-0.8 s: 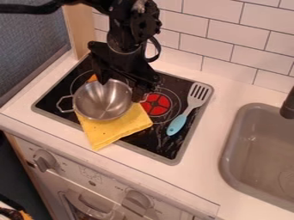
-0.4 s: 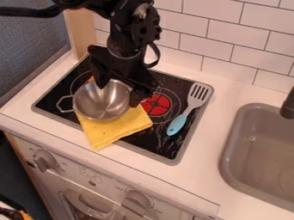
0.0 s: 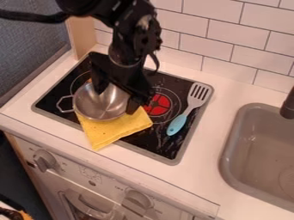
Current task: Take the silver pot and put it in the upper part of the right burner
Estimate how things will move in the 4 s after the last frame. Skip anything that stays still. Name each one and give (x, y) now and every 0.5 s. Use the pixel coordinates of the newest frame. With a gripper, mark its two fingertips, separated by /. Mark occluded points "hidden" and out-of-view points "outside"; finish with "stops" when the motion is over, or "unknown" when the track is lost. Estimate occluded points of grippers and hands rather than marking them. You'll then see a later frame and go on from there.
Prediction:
silver pot: (103, 100) (103, 100) (102, 100) (95, 100) (97, 85) (123, 71) (153, 76) (165, 77) (166, 78)
black robot gripper: (99, 94)/(130, 114) (104, 106)/(127, 123) (109, 114)/(123, 127) (109, 114)/(116, 123) (114, 98)/(121, 106) (139, 85)/(145, 92) (165, 89)/(171, 97) (173, 89)/(184, 102) (169, 87)/(186, 109)

